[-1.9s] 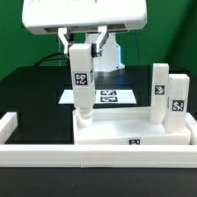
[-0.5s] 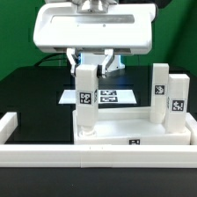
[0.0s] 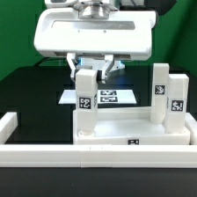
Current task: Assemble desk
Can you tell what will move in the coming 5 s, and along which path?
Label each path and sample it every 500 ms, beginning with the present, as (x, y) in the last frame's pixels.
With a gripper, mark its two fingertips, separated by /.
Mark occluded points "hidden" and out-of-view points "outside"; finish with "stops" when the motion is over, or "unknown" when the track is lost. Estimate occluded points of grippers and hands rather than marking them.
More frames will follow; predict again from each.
white desk leg: (87, 102) (86, 102) (86, 102) (86, 102) (86, 102) (86, 102) (86, 103) (90, 103) (94, 104) (95, 105) (95, 105)
gripper: (79, 80)/(96, 81) (78, 80)/(96, 81) (68, 80)/(105, 82) (71, 71)/(109, 71) (75, 81)/(112, 79) (68, 83)/(106, 81) (77, 84)/(98, 84) (78, 83)/(88, 85) (91, 83)/(91, 87) (83, 82)/(98, 90) (79, 85)/(107, 89)

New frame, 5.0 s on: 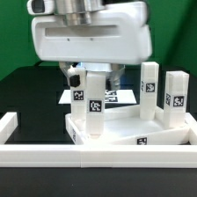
white desk leg: (95, 105) (96, 105) (95, 106) (93, 106) (91, 106) (89, 105) (89, 105) (89, 105) (90, 105) (94, 105) (101, 104)
gripper: (79, 85)/(107, 89) (90, 88)/(121, 88) (94, 88)/(108, 90) (101, 89)/(103, 94) (99, 88)/(100, 96) (93, 86)/(116, 91) (91, 72)/(115, 73) (76, 67)/(110, 66) (66, 72)/(104, 69) (79, 83)/(117, 80) (91, 89)/(113, 88)

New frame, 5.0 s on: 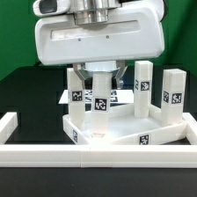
white desk leg: (101, 104) (100, 105) (92, 106) (95, 107) (95, 107) (95, 107) (95, 107) (91, 106) (90, 107) stops
white desk top with attached legs: (123, 126) (123, 125) (126, 127) (128, 128) (129, 129) (129, 129) (129, 129) (131, 129) stops
gripper: (91, 89)/(113, 88) (91, 89)/(104, 90) (78, 87)/(80, 91) (94, 89)/(89, 92) (101, 89)/(109, 97) (94, 91)/(115, 96) (83, 89)/(112, 92) (91, 89)/(99, 92) (95, 91)/(90, 95) (99, 91)/(98, 99) (90, 93)/(108, 98)

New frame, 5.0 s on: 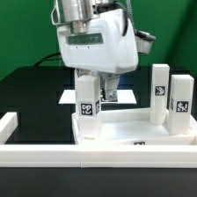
white desk top with attached legs: (131, 129) (131, 129) (131, 129) (131, 129) (131, 129) (131, 129) (131, 129) (131, 129) (135, 132) stops
gripper: (90, 93)/(108, 98) (78, 89)/(110, 91) (87, 89)/(98, 91) (95, 89)/(92, 93) (91, 90)/(102, 96) (80, 91)/(105, 95) (76, 90)/(103, 91) (79, 90)/(85, 93) (88, 88)/(82, 92) (89, 89)/(102, 96) (76, 91)/(108, 94)

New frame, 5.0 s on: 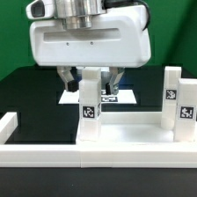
gripper: (76, 91)/(108, 94) (77, 91)/(104, 93) (87, 90)/(95, 94) (97, 91)/(91, 95) (98, 91)/(89, 97) (91, 90)/(95, 98) (76, 92)/(104, 95) (83, 93)/(94, 95) (83, 89)/(84, 93) (90, 91)/(82, 96) (91, 90)/(80, 98)

